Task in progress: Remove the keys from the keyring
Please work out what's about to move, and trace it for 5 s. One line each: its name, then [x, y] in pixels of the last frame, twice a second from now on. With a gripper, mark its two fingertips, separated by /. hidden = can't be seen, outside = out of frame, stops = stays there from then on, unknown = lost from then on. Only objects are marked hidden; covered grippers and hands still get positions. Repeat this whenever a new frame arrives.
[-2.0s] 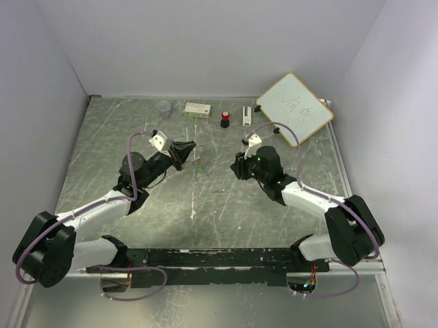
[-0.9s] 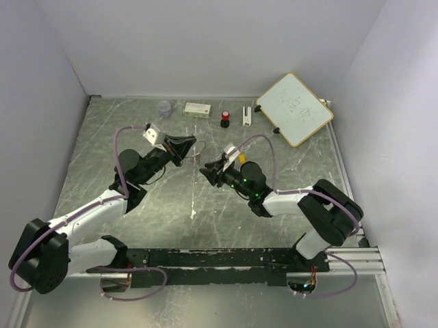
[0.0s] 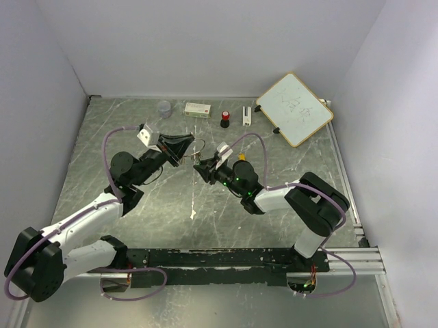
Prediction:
metal keyring with keys: [195, 149] [195, 149] [204, 167] [206, 161] [208, 158] [209, 161] [207, 162] [206, 162] [204, 163] stops
robot's left gripper: [193, 136]/[193, 136] [193, 136]/[193, 136] [183, 129]/[194, 135] [178, 133]/[197, 143] [180, 138]/[198, 152] [191, 138]/[205, 155] [196, 142]/[206, 156] [199, 145]/[209, 160] [201, 147]/[207, 157] stops
robot's right gripper: [194, 165]/[197, 162] [194, 162]/[195, 161] [201, 167]/[202, 166] [211, 149]/[212, 149] [212, 153]/[213, 152] [214, 154]/[215, 153] [213, 152]/[214, 152] [208, 153]/[209, 152] [207, 152]/[208, 152] stops

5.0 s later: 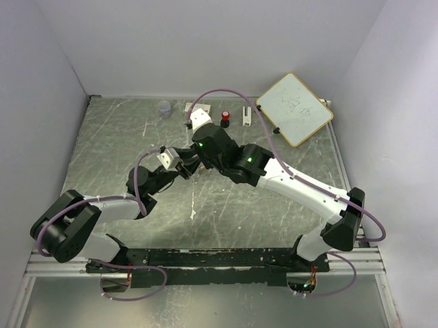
metal keyring with keys: [202, 164] [202, 163] [201, 162] [201, 162] [200, 162] [199, 161] [198, 161] [199, 160] [201, 160] [205, 160] [210, 156]
robot's left gripper: [203, 148]/[207, 154] [202, 147]/[205, 150] [204, 149]/[204, 149] [204, 150]/[204, 150] [204, 153]/[204, 153] [203, 152]/[203, 152] [203, 153]/[203, 153] [206, 154]/[206, 154] [207, 154]/[207, 154] [208, 158]/[209, 161] [207, 144]/[216, 169]

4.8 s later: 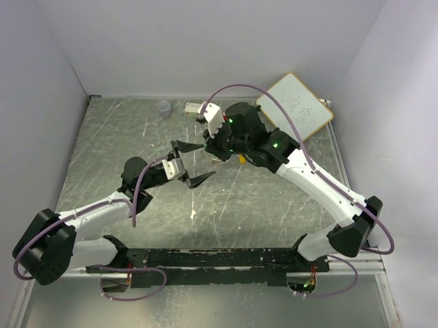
metal keyring with keys: [211, 154] [208, 158] [204, 162] [201, 159] [201, 164] [202, 165] [201, 162] [201, 161] [200, 161] [198, 162] [199, 167]
robot's left gripper: [207, 146]/[215, 171] [203, 140]/[215, 163] [203, 141]/[213, 158] [203, 142]/[208, 151] [199, 137]/[211, 159] [202, 145]/[207, 154] [203, 148]/[205, 151] [203, 149]/[204, 150] [203, 150]/[204, 151] [202, 154]/[203, 155] [202, 158]/[202, 159]

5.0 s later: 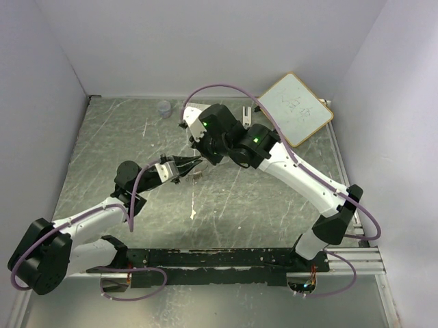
metal keyring with keys: [199, 167] [198, 170] [198, 171] [197, 168] [197, 170] [198, 172] [196, 169] [191, 161] [191, 165] [189, 157] [187, 158]
green key tag: hidden hidden hidden [208, 162] [210, 155] [211, 148] [211, 140] hidden hidden hidden hidden
robot's left gripper: [202, 159]/[202, 160] [204, 163]/[204, 164] [204, 165]/[204, 166] [202, 165]/[202, 166] [202, 166]/[202, 167] [205, 168]/[205, 169] [209, 157]/[209, 158] [201, 150]/[202, 150] [199, 153]/[199, 154] [196, 144]/[196, 145] [192, 143]/[192, 143]
robot's right gripper: [203, 154]/[204, 153] [203, 159]/[203, 158] [202, 162]/[202, 161] [205, 160]/[205, 159] [204, 160]/[205, 159] [206, 153]/[207, 152] [217, 140]/[218, 139] [235, 138]/[235, 138] [224, 147]/[225, 147] [218, 152]/[219, 152] [214, 149]/[214, 149]

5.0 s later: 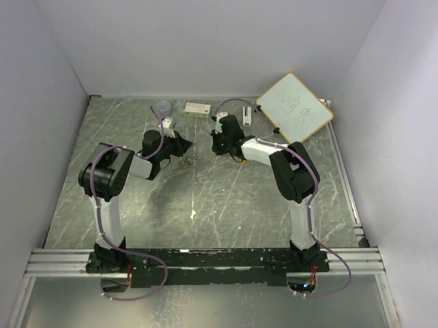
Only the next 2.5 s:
robot's left gripper: [192, 143]/[192, 143] [183, 145]/[194, 146] [177, 141]/[192, 142] [164, 136]/[182, 140] [153, 135]/[173, 139] [152, 138]/[172, 142]
robot's right gripper: [214, 149]/[214, 149] [215, 150]/[217, 149] [215, 150]/[224, 147] [224, 135]/[246, 131] [266, 136]/[291, 142] [289, 140]/[312, 154]

